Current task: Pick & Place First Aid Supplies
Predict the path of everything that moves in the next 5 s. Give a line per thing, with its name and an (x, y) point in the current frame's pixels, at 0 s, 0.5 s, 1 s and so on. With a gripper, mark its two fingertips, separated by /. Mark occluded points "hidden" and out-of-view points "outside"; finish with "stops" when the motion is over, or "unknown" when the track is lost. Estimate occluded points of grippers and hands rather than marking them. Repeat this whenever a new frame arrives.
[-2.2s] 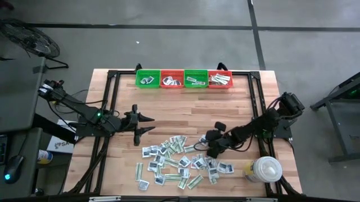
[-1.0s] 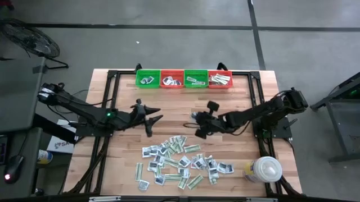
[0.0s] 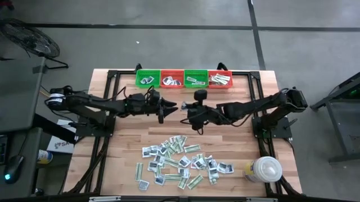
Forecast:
square wipe packet: (184, 106) (186, 105) (187, 106) (185, 108) (185, 106) (185, 105) (182, 100) (172, 85) (169, 75) (172, 75) (174, 78)
robot's left gripper: (177, 104)/(178, 108) (185, 107)/(186, 111) (185, 106)/(186, 110) (185, 107)/(186, 111) (185, 108)/(186, 111) (186, 109)/(186, 110) (183, 100)/(183, 100) (173, 84)/(173, 84) (167, 74)/(167, 74) (169, 75)/(169, 75) (172, 79)/(172, 79)
robot's right gripper: (187, 105)/(187, 105) (188, 104)/(188, 104) (190, 106)/(190, 106) (187, 106)/(187, 106) (186, 107)/(186, 107) (186, 108)/(186, 107) (192, 96)/(195, 90) (200, 81)/(204, 75) (205, 70)/(209, 66) (207, 61)/(211, 56) (209, 60)/(212, 55)

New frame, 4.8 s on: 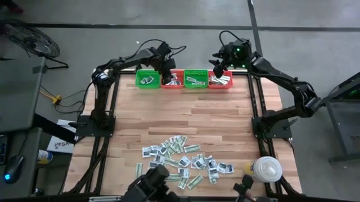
wrapped bandage strip: (192, 149) (192, 149) (192, 149) (192, 149) (192, 149) (192, 149) (192, 149) (192, 149) (191, 149) (198, 132) (211, 100)
robot's left gripper: (172, 78)/(172, 78) (172, 78)/(173, 80) (175, 64)/(176, 68) (171, 73)/(171, 77) (153, 98)/(154, 102) (154, 115)/(154, 119) stops
robot's right gripper: (209, 61)/(212, 56) (209, 63)/(212, 58) (210, 67)/(213, 63) (208, 76)/(210, 71) (204, 102)/(205, 97) (201, 130)/(202, 123) (197, 146)/(197, 139) (199, 149)/(198, 144) (199, 146)/(199, 146) (205, 129)/(205, 129) (218, 101)/(218, 101)

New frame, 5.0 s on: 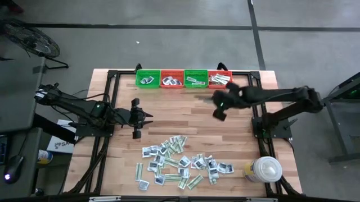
wrapped bandage strip: (211, 100) (221, 77) stops
robot's right gripper: (218, 101)/(218, 101) (229, 80)/(229, 80) (224, 78)/(224, 78) (224, 80)/(224, 80) (223, 80)/(226, 76) (225, 85)/(227, 82) (228, 120)/(230, 117) (226, 152)/(228, 149) (226, 165)/(229, 162) stops

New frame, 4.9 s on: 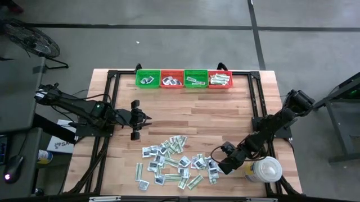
square wipe packet: (222, 167) (222, 167) (220, 168) (218, 166) (217, 163) (210, 143) (202, 118) (201, 96) (203, 76) (193, 69) (183, 61)
robot's left gripper: (152, 119)/(152, 124) (151, 119)/(151, 124) (151, 119)/(151, 124) (151, 119)/(151, 124) (151, 120)/(151, 124) (153, 117)/(153, 121) (161, 102)/(162, 107) (164, 78)/(166, 83) (176, 68)/(180, 74) (181, 60)/(184, 66) (180, 58)/(184, 64)
robot's right gripper: (225, 167)/(228, 164) (224, 166)/(227, 164) (223, 167)/(225, 165) (221, 168)/(222, 167) (220, 165)/(220, 165) (214, 144)/(214, 144) (204, 118)/(204, 118) (201, 96)/(201, 96) (204, 76)/(204, 76) (192, 61)/(192, 61) (184, 62)/(184, 62)

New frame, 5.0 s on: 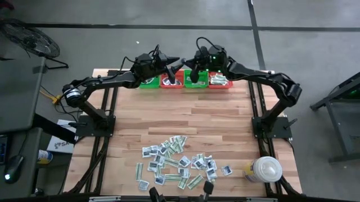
square wipe packet: (183, 61) (182, 60) (182, 60) (180, 59) (175, 65) (169, 72) (171, 73) (172, 76) (173, 79) stops
robot's left gripper: (180, 58)/(184, 64) (180, 60)/(183, 66) (181, 62)/(181, 62) (180, 61)/(180, 61) (171, 69)/(171, 69) (168, 76)/(168, 76) (171, 75)/(171, 75) (170, 76)/(172, 77) (169, 69)/(171, 71) (166, 71)/(168, 74) (171, 94)/(172, 98)
robot's right gripper: (184, 62)/(184, 62) (183, 60)/(183, 60) (182, 62)/(182, 62) (184, 67)/(184, 65) (198, 59)/(201, 54) (202, 57)/(207, 53) (204, 55)/(209, 52) (204, 56)/(209, 53) (203, 59)/(207, 56) (202, 67)/(205, 63) (199, 87)/(201, 81)

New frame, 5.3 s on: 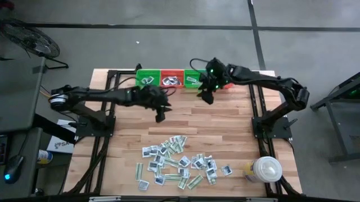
robot's left gripper: (171, 106)/(171, 109) (156, 116)/(156, 120) (154, 126)/(155, 130) (158, 130)/(158, 134) stops
robot's right gripper: (197, 96)/(198, 90) (192, 114)/(195, 108) (190, 132)/(192, 127) (185, 138)/(187, 132) (184, 141)/(186, 134) (184, 143)/(186, 137) (184, 146)/(186, 140) (184, 143)/(186, 140) (186, 139)/(187, 137) (186, 138)/(186, 138) (188, 134)/(188, 134)

